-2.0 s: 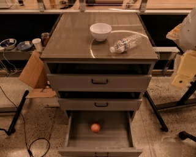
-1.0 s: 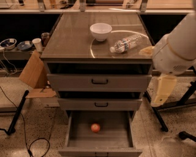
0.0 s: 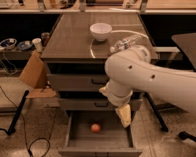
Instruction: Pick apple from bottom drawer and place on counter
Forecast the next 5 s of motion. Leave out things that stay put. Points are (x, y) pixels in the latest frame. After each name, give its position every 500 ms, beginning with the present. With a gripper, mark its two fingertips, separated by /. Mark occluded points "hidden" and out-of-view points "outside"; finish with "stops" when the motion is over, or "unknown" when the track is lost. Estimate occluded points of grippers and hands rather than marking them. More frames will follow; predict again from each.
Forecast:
robot gripper: (99, 90)/(126, 126) (93, 99)/(120, 129) (91, 101)/(117, 130) (86, 103)/(111, 129) (77, 106)/(102, 126) (72, 106)/(95, 123) (70, 107)/(93, 122) (74, 110)/(95, 126) (77, 113)/(97, 129) (77, 116)/(96, 130) (76, 118)/(96, 131)

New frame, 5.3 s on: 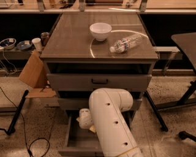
red apple: hidden hidden hidden (96, 128) hidden hidden (101, 129) (108, 130) (112, 132) (117, 135) (125, 138)
robot gripper: (76, 119)/(95, 132) (81, 121)/(98, 134) (86, 123)/(100, 134) (91, 125)/(99, 132) (92, 125)/(99, 130) (92, 126)/(100, 131) (96, 124)/(105, 131) (102, 125)/(114, 133) (105, 127)/(118, 135) (110, 129)/(124, 137) (117, 133)/(132, 141)

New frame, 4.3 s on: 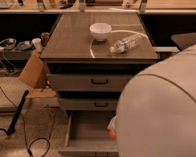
red apple: (115, 133) (123, 137) (122, 125) (117, 106) (111, 81) (102, 70) (92, 62) (84, 58) (84, 57) (84, 54) (85, 52)
robot gripper: (108, 128)/(121, 136) (115, 132)/(129, 140) (114, 119)/(130, 129) (109, 99)/(127, 110) (102, 73)/(120, 86) (94, 61)/(112, 76) (83, 52)/(101, 70) (75, 48)/(93, 67) (76, 47)/(93, 65) (77, 44)/(93, 63) (78, 42)/(92, 60)

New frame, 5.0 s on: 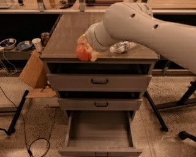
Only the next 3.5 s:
red apple: (85, 52) (79, 45) (74, 38) (71, 37) (70, 39) (70, 41) (70, 43) (71, 44)
robot gripper: (78, 42)/(92, 60) (73, 35)/(87, 53) (68, 28)/(82, 45) (64, 28)/(78, 45) (63, 29)/(77, 45) (63, 32)/(77, 47) (63, 34)/(77, 49) (64, 36)/(78, 50)

